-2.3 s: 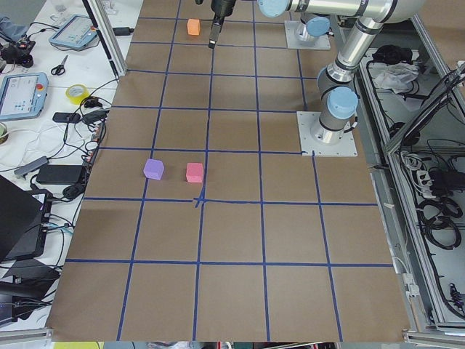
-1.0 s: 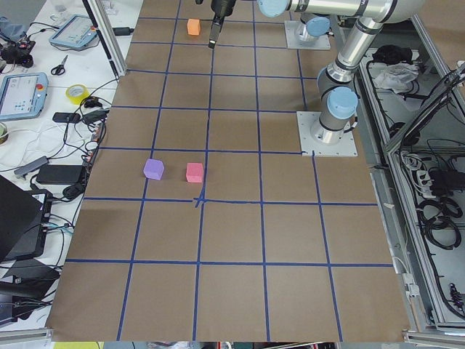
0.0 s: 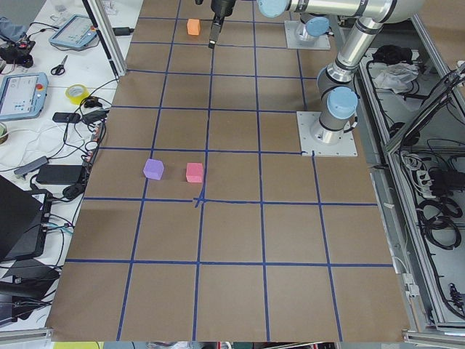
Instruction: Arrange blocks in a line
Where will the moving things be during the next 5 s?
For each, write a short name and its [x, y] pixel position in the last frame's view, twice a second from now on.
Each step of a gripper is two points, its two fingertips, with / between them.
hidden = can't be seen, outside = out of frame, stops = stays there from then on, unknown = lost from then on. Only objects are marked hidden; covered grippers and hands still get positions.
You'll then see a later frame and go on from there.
orange block: [193, 27] [193, 27] [193, 27] [193, 27] [193, 27] [193, 29] [191, 35] [189, 42] [189, 57] [188, 73] [188, 78]
left gripper: outside outside outside [189, 24]/[191, 18] [191, 29]/[193, 22] [191, 33]/[193, 26] [189, 38]/[191, 31] [187, 45]/[190, 38] [187, 60]/[190, 54] [187, 76]/[190, 69] [186, 68]/[189, 60]

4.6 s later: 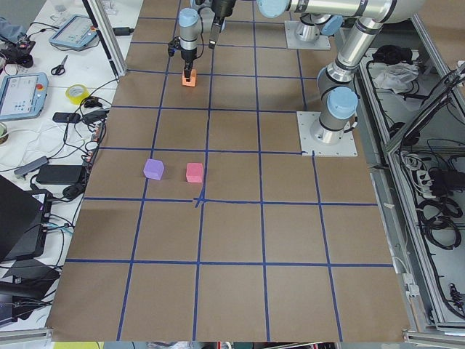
orange block: [188, 78] [188, 78] [188, 78] [188, 78] [188, 78] [188, 78] [188, 78] [186, 76] [178, 97] [170, 120] [170, 137]
left gripper: [187, 81]/[190, 74] [185, 63]/[188, 54] [184, 52]/[187, 41] outside outside outside outside outside outside outside outside
right gripper: [211, 48]/[216, 39] [206, 46]/[210, 37] [199, 49]/[204, 40] [190, 60]/[195, 50] [181, 71]/[186, 61] [180, 78]/[185, 68] [184, 81]/[188, 73] [183, 79]/[187, 72] [174, 99]/[179, 92] [164, 122]/[170, 115] [164, 140]/[170, 133]

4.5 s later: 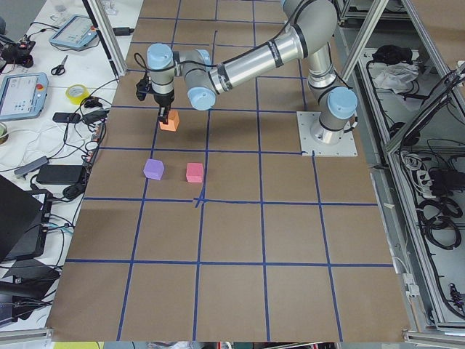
orange block: [169, 121] [170, 138] [171, 155] [172, 165] [173, 168] [174, 171] [175, 173] stops
right gripper: [164, 123]/[169, 116] [164, 141]/[170, 133] [164, 159]/[170, 151] [165, 169]/[171, 161] [166, 173]/[172, 165] [167, 176]/[174, 167] [168, 179]/[175, 169] [164, 173]/[171, 161] [176, 133]/[182, 122] [200, 75]/[204, 66] [214, 42]/[217, 33]

